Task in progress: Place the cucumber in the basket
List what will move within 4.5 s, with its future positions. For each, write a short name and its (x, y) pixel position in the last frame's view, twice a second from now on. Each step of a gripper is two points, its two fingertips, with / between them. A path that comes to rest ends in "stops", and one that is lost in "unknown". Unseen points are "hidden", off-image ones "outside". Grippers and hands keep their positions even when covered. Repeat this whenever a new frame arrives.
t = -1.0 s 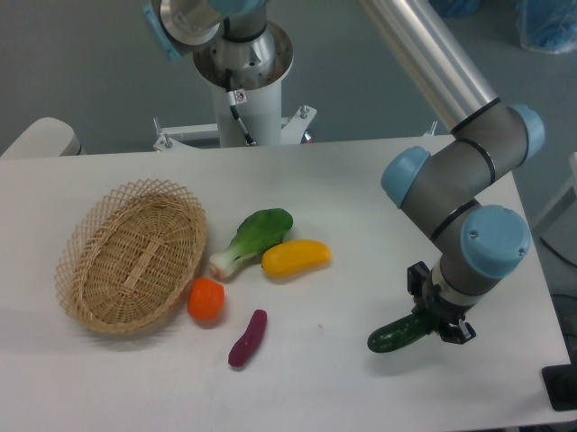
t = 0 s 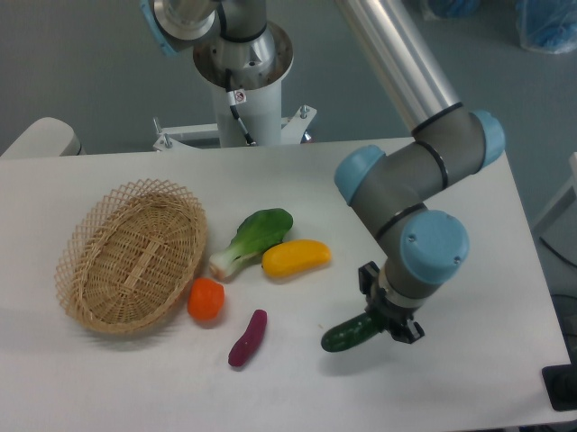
dark green cucumber: (364, 327) (305, 298) (215, 261) (151, 258) (149, 261) (146, 265) stops
gripper: (384, 328)/(376, 318) (324, 298)/(318, 288) (231, 256)/(225, 246) (161, 261)/(156, 251) (155, 262)/(147, 247) (159, 284)/(137, 244) (219, 297)/(189, 259) (326, 320)/(293, 280) (421, 335)/(387, 292) (451, 342)/(417, 297)

